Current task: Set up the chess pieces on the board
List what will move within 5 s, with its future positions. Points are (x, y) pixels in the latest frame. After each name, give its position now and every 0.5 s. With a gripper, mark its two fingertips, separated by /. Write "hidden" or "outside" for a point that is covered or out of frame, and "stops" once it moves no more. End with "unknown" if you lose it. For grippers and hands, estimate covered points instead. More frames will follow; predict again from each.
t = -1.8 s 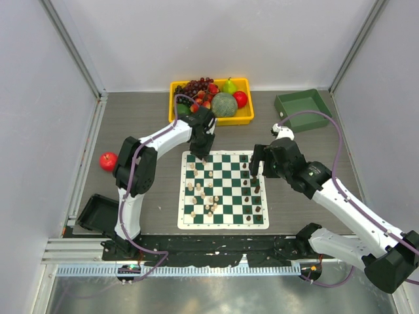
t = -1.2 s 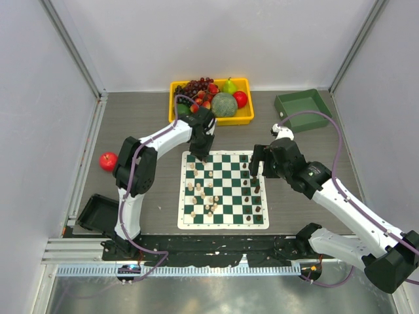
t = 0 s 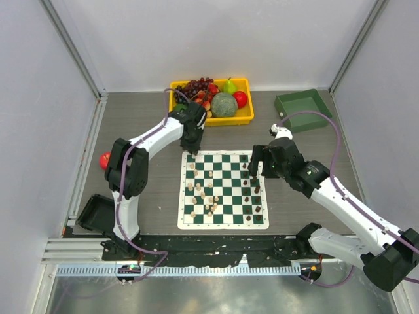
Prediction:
robot's left gripper: (193, 153)/(196, 154) (189, 154)/(192, 155) (191, 155)/(193, 155) (190, 155)/(195, 155) (188, 153)/(198, 155) (188, 155)/(198, 156) (190, 159)/(197, 159) (190, 161)/(196, 162) stops

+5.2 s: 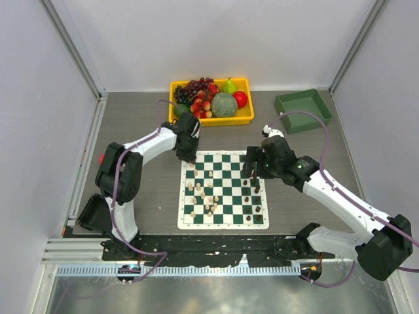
robot's left gripper: (191, 162)/(194, 162) (187, 162)/(195, 163) (185, 154)/(197, 156) (191, 160)/(202, 162) (193, 166)/(201, 167) (194, 168)/(200, 169) (195, 169)/(198, 169) (194, 168)/(196, 169) (191, 169)/(194, 169) (190, 168)/(194, 169) (186, 166)/(197, 168)

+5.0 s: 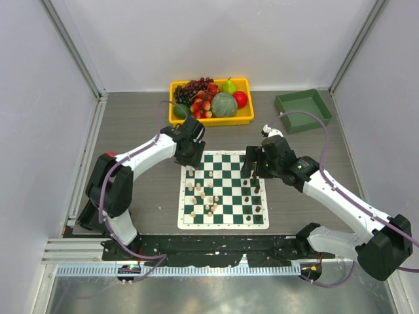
robot's left gripper: (186, 165)/(197, 167) (192, 168)/(201, 171) (188, 172)/(198, 175) (183, 179)/(193, 182) (186, 181)/(196, 184) (186, 183)/(194, 185) (189, 184)/(192, 185) (190, 177)/(193, 178) (189, 178)/(192, 179) (189, 178)/(192, 179) (185, 176)/(195, 179)

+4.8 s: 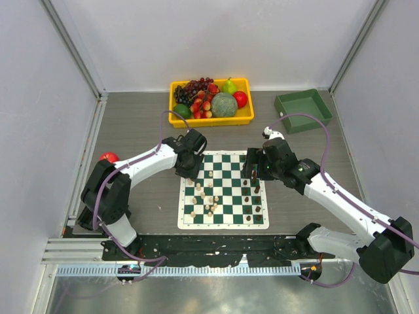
light wooden chess piece: (198, 186) (198, 186) (198, 186) (198, 186) (198, 186) (198, 186) (198, 186) (197, 184) (190, 191) stops
robot's left gripper: (186, 177)/(194, 179) (184, 171)/(197, 174) (193, 174)/(202, 176) (195, 179)/(203, 181) (196, 180)/(203, 182) (196, 182)/(202, 184) (197, 184)/(201, 185) (196, 180)/(199, 181) (189, 187)/(193, 189) stops

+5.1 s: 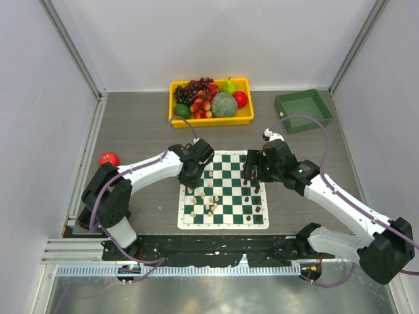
robot's left gripper: (189, 186)/(193, 188) (188, 186)/(194, 188) (187, 181)/(196, 185) (188, 184)/(197, 187) (192, 192)/(199, 194) (193, 196)/(199, 198) (193, 198)/(198, 200) (193, 198)/(196, 199) (191, 198)/(193, 199) (189, 197)/(192, 198) (186, 196)/(194, 199)

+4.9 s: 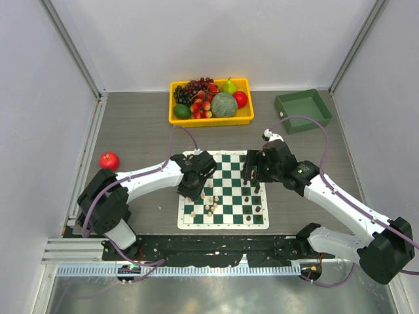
light wooden chess piece: (202, 195) (202, 195) hidden hidden hidden hidden (203, 194) (204, 192) hidden hidden (187, 205)
robot's left gripper: (187, 196)/(194, 199) (186, 192)/(197, 195) (194, 197)/(204, 201) (199, 193)/(208, 197) (200, 190)/(207, 193) (201, 192)/(206, 194) (202, 192)/(206, 194) (202, 187)/(206, 189) (197, 183)/(200, 185) (187, 193)/(190, 195) (186, 198)/(189, 199)

